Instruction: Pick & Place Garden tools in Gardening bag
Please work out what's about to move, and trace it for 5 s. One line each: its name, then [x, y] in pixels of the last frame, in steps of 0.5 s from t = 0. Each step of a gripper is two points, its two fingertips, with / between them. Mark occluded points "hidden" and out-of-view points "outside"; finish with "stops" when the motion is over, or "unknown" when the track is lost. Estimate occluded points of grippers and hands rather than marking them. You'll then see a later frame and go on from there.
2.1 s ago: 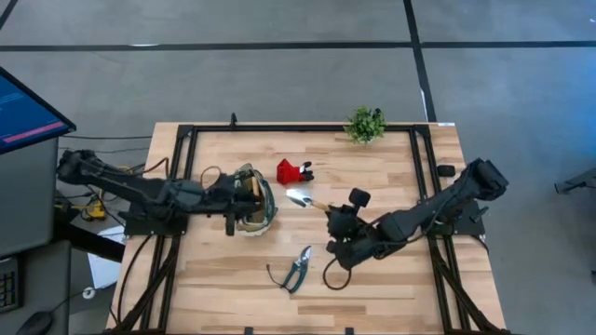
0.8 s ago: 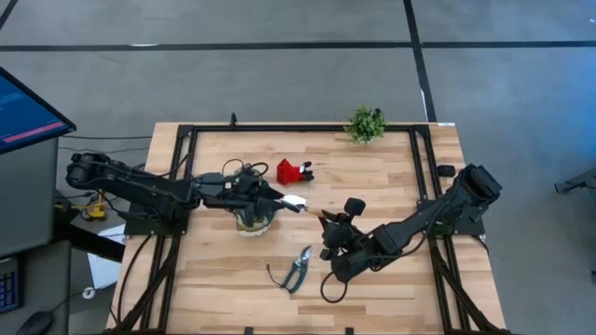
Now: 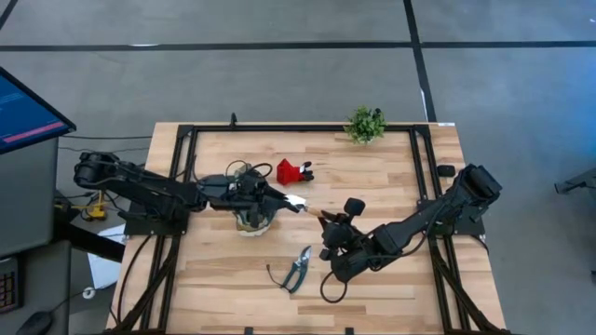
wooden-handled trowel: [304, 207] [304, 208] [304, 208] [306, 210] [303, 215] [277, 214] [242, 198] [213, 180] [213, 188] [221, 192] [227, 194]
robot's left gripper: [291, 199]/[291, 204] [291, 200]/[291, 203] [291, 201]/[291, 202] [291, 204]/[291, 204] [287, 208]/[287, 208] [259, 206]/[259, 206] [230, 188]/[230, 189] [204, 176]/[204, 176] [208, 182]/[208, 182] [219, 188]/[219, 188] [229, 201]/[230, 201]
robot's right gripper: [320, 215]/[321, 212] [319, 215]/[321, 212] [319, 215]/[321, 212] [319, 217]/[322, 211] [323, 224]/[328, 214] [341, 229]/[344, 222] [347, 219]/[349, 217] [344, 215]/[346, 212] stops

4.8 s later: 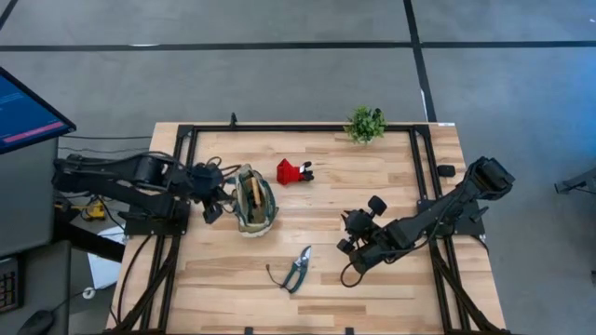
robot's left gripper: [228, 196]/[228, 196] [231, 202]/[231, 203] [231, 196]/[232, 201] [227, 180]/[228, 186] [233, 204]/[233, 204] [227, 221]/[227, 221] [229, 239]/[229, 239] stops
robot's right gripper: [342, 214]/[344, 212] [340, 215]/[342, 213] [340, 215]/[342, 213] [340, 215]/[342, 213] [336, 221]/[337, 218] [325, 237]/[326, 234] [317, 240]/[318, 238] [307, 199]/[307, 198] [302, 186]/[306, 176] [301, 175]/[306, 167] [304, 180]/[308, 172]

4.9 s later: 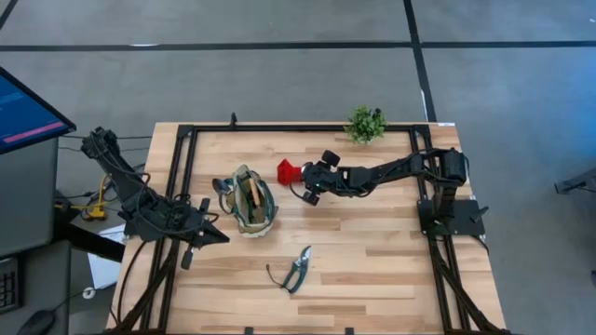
red and black gardening glove: [294, 172] [293, 174] [293, 174] [292, 181] [291, 188] [291, 195] [291, 198] [292, 200] [278, 200] [263, 199] [259, 199]
robot's left gripper: [229, 240]/[229, 240] [229, 240]/[229, 240] [229, 240]/[229, 240] [230, 239]/[230, 239] [247, 197]/[249, 203] [268, 190]/[271, 201] [286, 197]/[287, 207] [287, 199]/[287, 202] [277, 204]/[277, 205] [252, 198]/[252, 199] [245, 199]/[245, 200]
robot's right gripper: [305, 177]/[310, 169] [304, 181]/[308, 173] [306, 177]/[306, 177] [308, 169]/[309, 169] [310, 185]/[310, 185] [309, 190]/[309, 190] [308, 189]/[308, 189] [308, 189]/[308, 189] [311, 197]/[313, 188] [322, 203]/[325, 190] [319, 196]/[322, 188]

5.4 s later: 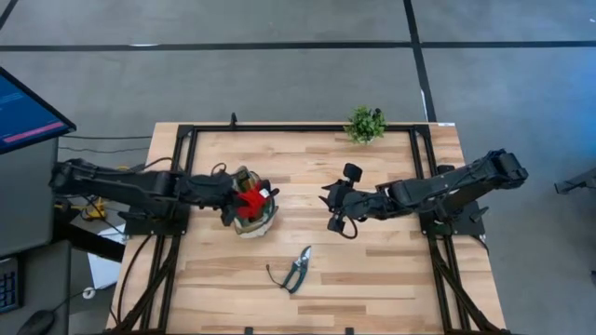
robot's left gripper: [246, 199]/[247, 201] [245, 196]/[249, 206] [246, 187]/[249, 196] [244, 206]/[244, 207] [245, 232]/[245, 232] [249, 242]/[249, 242] stops
robot's right gripper: [319, 195]/[322, 188] [319, 195]/[322, 188] [309, 210]/[310, 203] [294, 218]/[295, 211] [301, 247]/[301, 240] [304, 275]/[301, 268] [298, 282]/[296, 275] [303, 286]/[301, 279] [305, 286]/[305, 286] [304, 283]/[304, 283] [304, 279]/[304, 279]

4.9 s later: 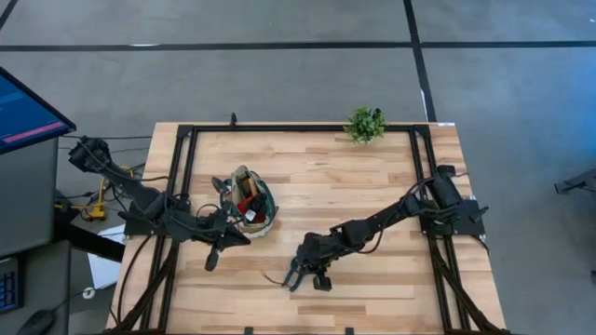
teal pruning shears: [298, 270] [295, 269] [292, 263] [293, 256] [297, 242] [297, 241] [297, 239] [297, 239] [294, 240] [290, 241] [283, 241]
robot's left gripper: [250, 242]/[250, 242] [250, 242]/[250, 242] [250, 242]/[250, 242] [250, 242]/[250, 242] [250, 242]/[250, 242] [250, 242]/[250, 242] [250, 243]/[250, 243] [250, 243]/[250, 243] [250, 243]/[250, 243] [250, 242]/[250, 242] [238, 235]/[238, 235]
robot's right gripper: [304, 275]/[304, 275] [299, 291]/[299, 291] [287, 276]/[287, 276] [287, 263]/[287, 263] [294, 249]/[294, 249] [292, 254]/[292, 254] [285, 249]/[285, 245] [285, 252]/[285, 243] [286, 251]/[286, 246] [282, 249]/[282, 247] [270, 248]/[270, 245]

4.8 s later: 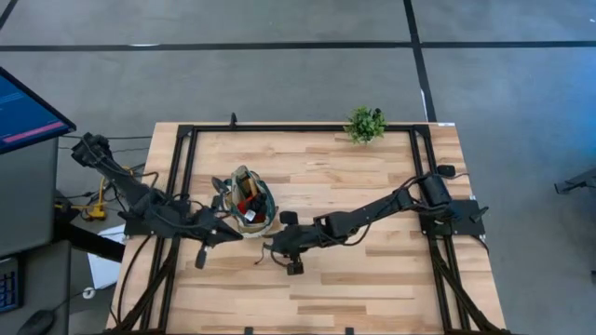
teal pruning shears: [285, 241] [277, 242] [265, 251] [265, 257] stops
robot's left gripper: [244, 237]/[244, 238] [233, 236]/[233, 236] [234, 237]/[234, 238] [216, 260]/[216, 260] [243, 245]/[241, 250] [250, 250]/[242, 266] [257, 252]/[248, 270] [260, 256]/[251, 272] [260, 256]/[252, 271] [258, 259]/[254, 267] [258, 259]/[256, 262]
robot's right gripper: [273, 249]/[273, 247] [269, 250]/[268, 248] [251, 266]/[250, 263] [259, 279]/[257, 276] [259, 280]/[257, 277] [260, 281]/[258, 278] [260, 282]/[258, 279] [262, 287]/[260, 284] [259, 279]/[257, 276] [257, 274]/[256, 271] [257, 274]/[256, 271]

